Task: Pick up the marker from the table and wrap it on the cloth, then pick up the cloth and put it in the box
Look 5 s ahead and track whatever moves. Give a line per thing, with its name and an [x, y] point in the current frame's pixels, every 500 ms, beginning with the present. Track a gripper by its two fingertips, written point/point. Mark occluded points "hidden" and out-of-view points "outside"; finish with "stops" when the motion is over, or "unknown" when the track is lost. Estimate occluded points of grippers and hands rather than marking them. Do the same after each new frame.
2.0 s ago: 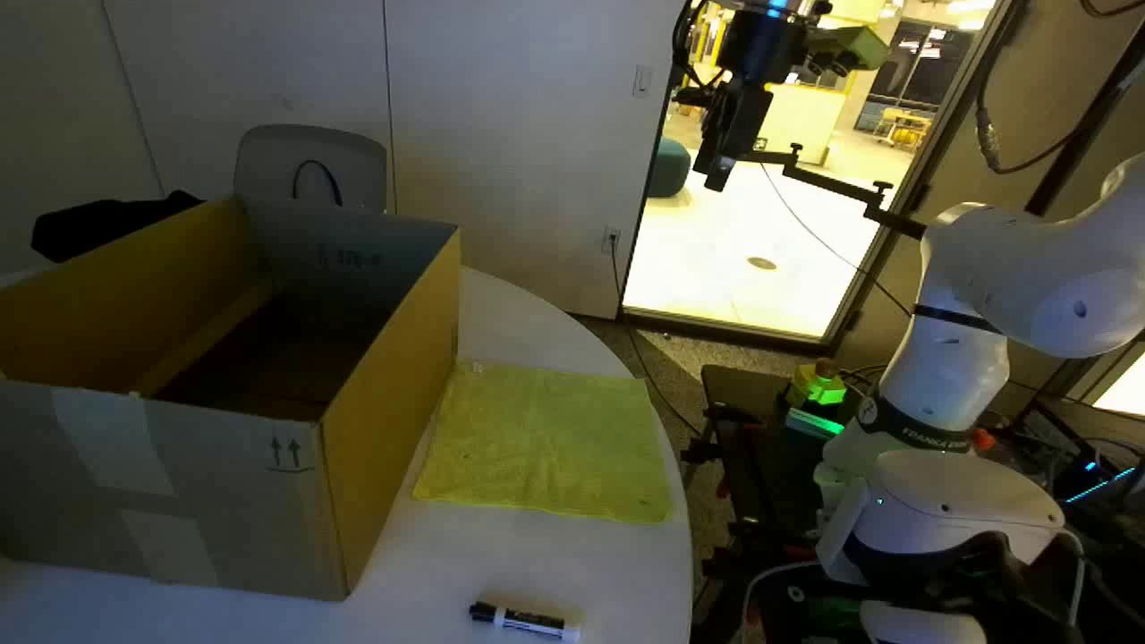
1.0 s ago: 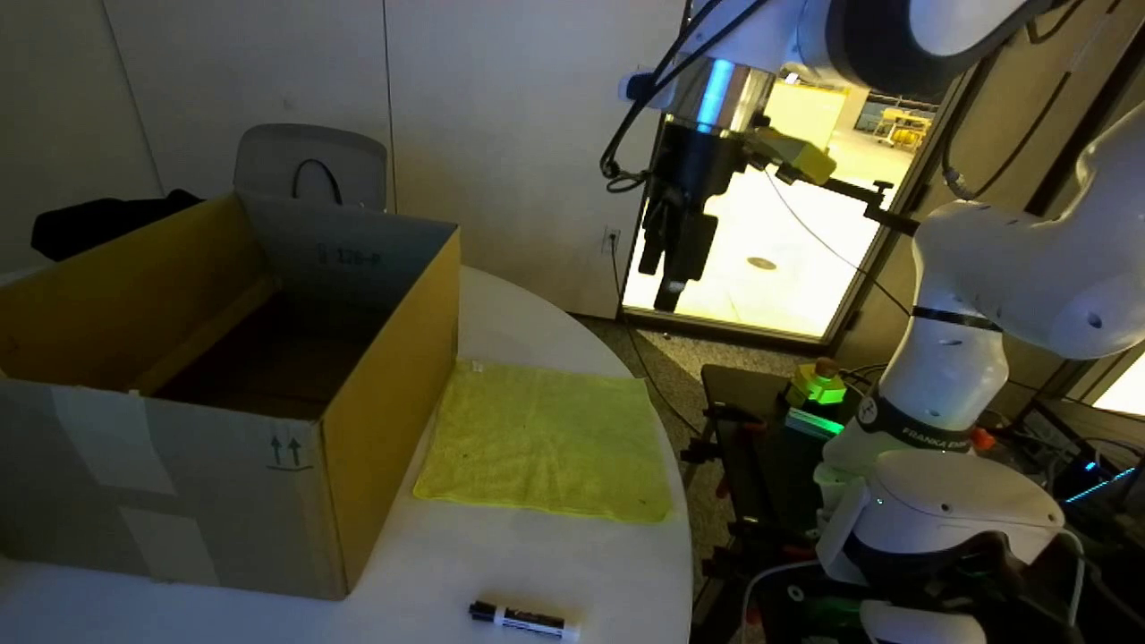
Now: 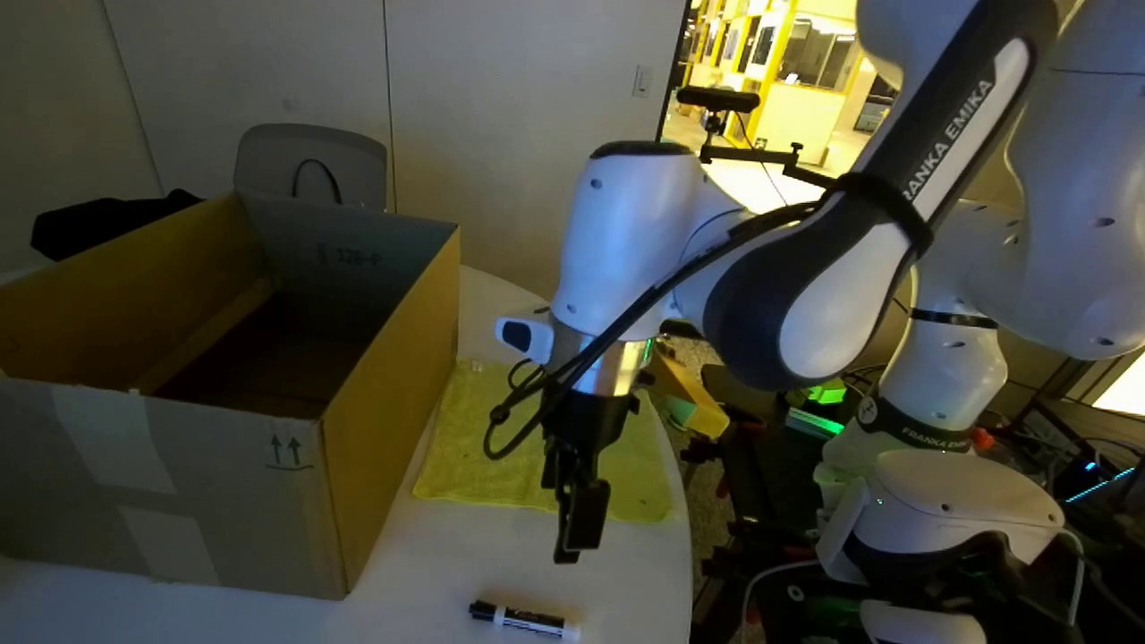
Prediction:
black and white marker: [524, 621] [524, 621] [524, 621] [524, 621] [524, 621] [524, 622] [529, 624] [528, 550] [536, 499] [545, 457] [552, 432]
gripper: [549, 488]/[564, 557] [546, 549]/[562, 624] [552, 588]/outside [544, 612]/outside [529, 604]/outside [523, 609]/outside [526, 619]/[529, 637] [526, 557]/[528, 573] [541, 461]/[542, 473] [548, 430]/[548, 440] [554, 430]/[553, 440]

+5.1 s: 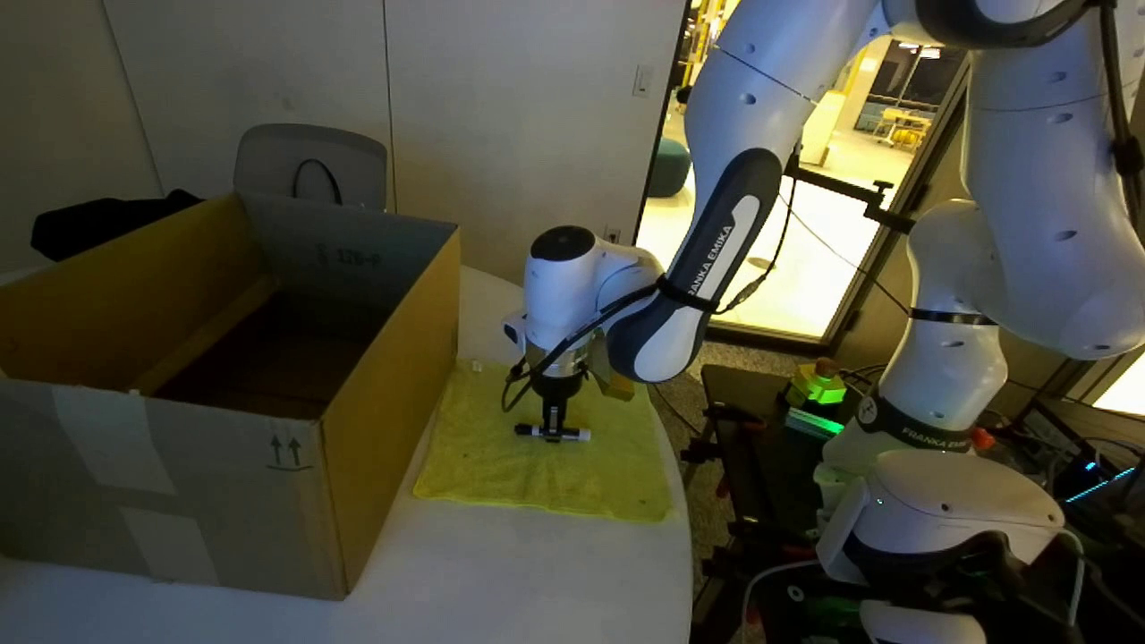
gripper: [553, 430]/[552, 439] [553, 418]/[551, 442] [546, 401]/[542, 446] [551, 456]/[552, 506] [558, 479]/[563, 531] [558, 482]/[564, 534] [558, 482]/[564, 532] [557, 498]/[559, 523] [557, 501]/[557, 503] [549, 447]/[549, 447] [559, 395]/[559, 396]

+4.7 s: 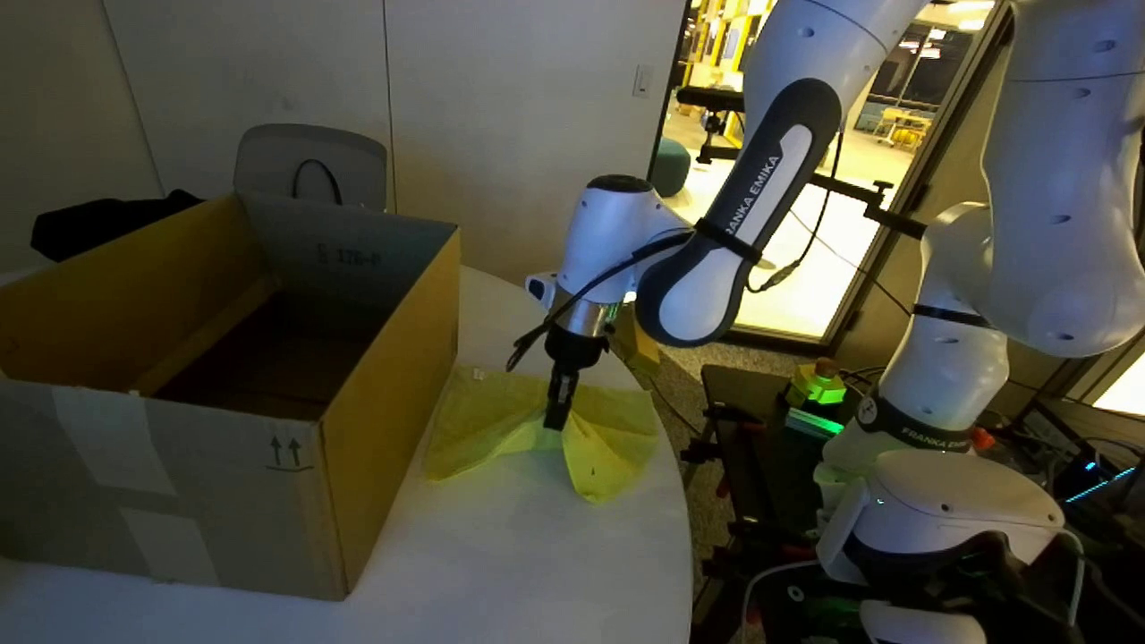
yellow cloth: [546, 429] [551, 422] [555, 417] [555, 417] [555, 417] [555, 417] [555, 417] [553, 417] [551, 416] [546, 413] [538, 405]
gripper: [550, 423]/[550, 423] [565, 392]/[565, 392] [575, 386]/[568, 401] [602, 369]/[589, 399] [637, 371]/[632, 398] [642, 386]/[650, 414] [639, 401]/[653, 433] [640, 408]/[649, 444] [636, 406]/[642, 440] [634, 415]/[635, 428] [624, 395]/[624, 398]

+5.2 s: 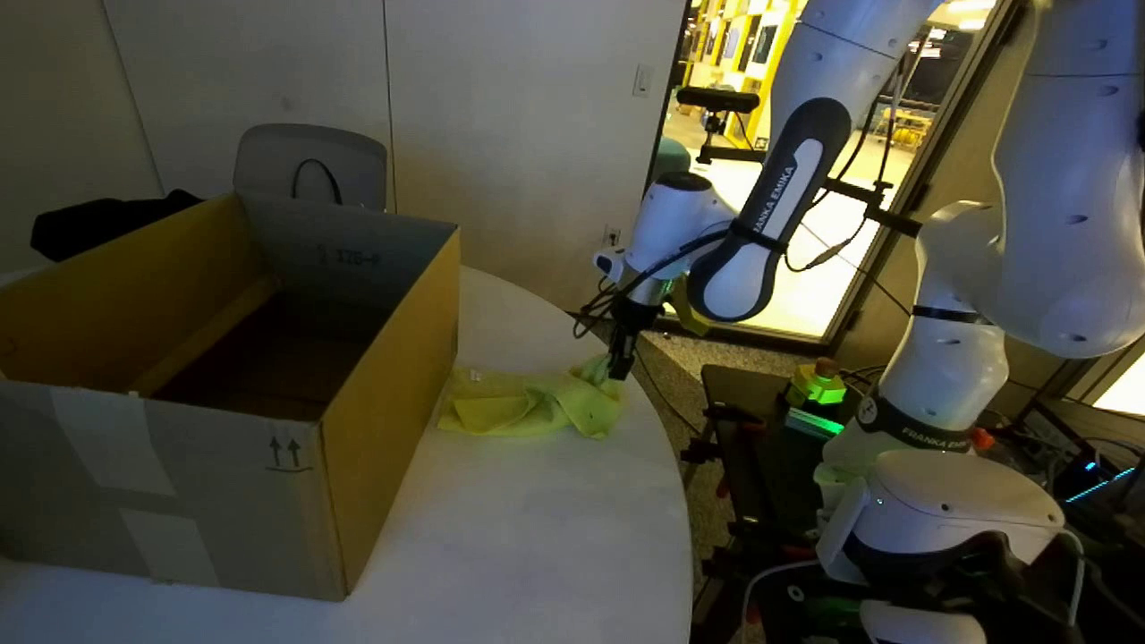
yellow cloth: [535, 401] [525, 389] [512, 394] [500, 396] [481, 403] [470, 406] stops
gripper: [610, 371]/[610, 374] [569, 347]/[568, 349] [534, 351]/[532, 353] [506, 357]/[503, 358] [485, 374]/[470, 376] [493, 360]/[453, 368] [507, 313]/[474, 332] [521, 311]/[508, 339] [509, 347]/[502, 385] [507, 368]/[489, 406] [504, 388]/[484, 428]

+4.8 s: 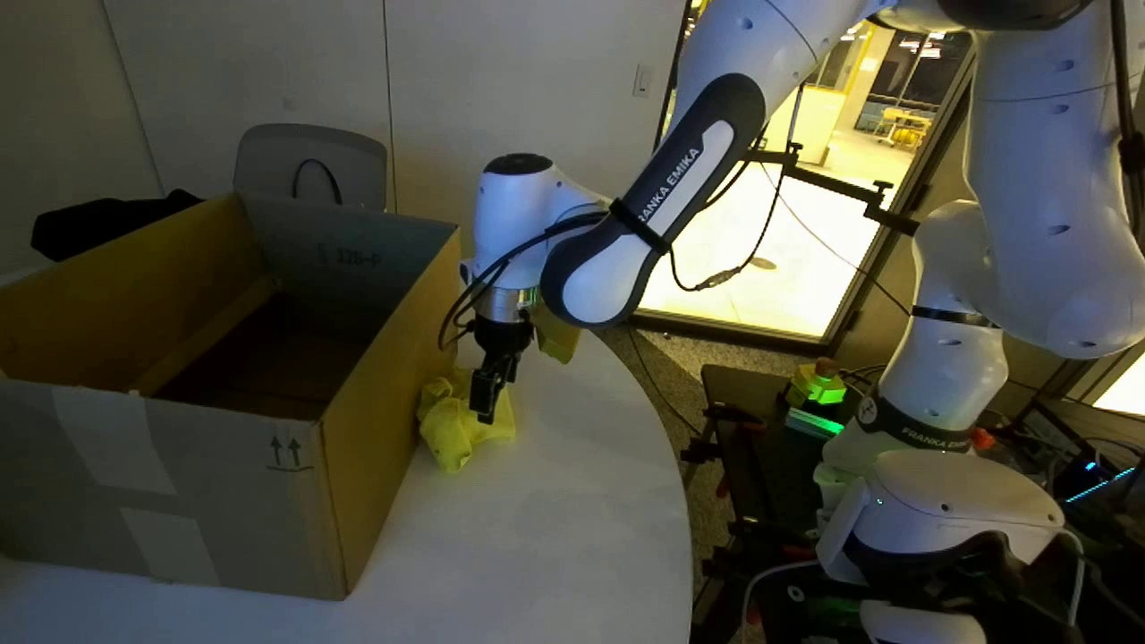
yellow cloth: [465, 413] [465, 413] [465, 413] [466, 409] [472, 400] [499, 380] [513, 315] [484, 235] [412, 217] [339, 245] [299, 292]
gripper: [507, 380]/[487, 419] [499, 399]/[479, 439] [492, 401]/[471, 440] [487, 409]/[469, 442] [484, 413]/[478, 424] [514, 400]/[511, 408] [541, 329]/[539, 336] [521, 246]/[519, 254] [448, 229]/[444, 237] [380, 271]/[374, 280] [344, 304]/[335, 316]

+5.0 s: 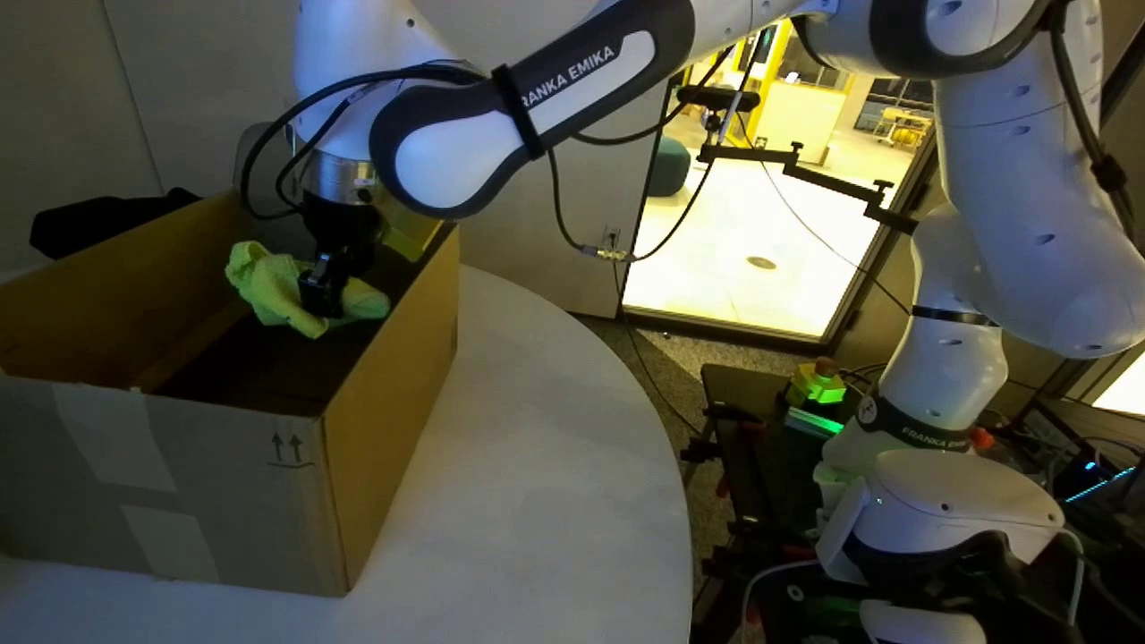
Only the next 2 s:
yellow cloth: [299, 292] [286, 361] [279, 402] stops
gripper: [344, 304]/[335, 316] [342, 275]/[313, 309] [379, 207]/[350, 241] [486, 163]/[467, 187] [609, 163]/[607, 183]

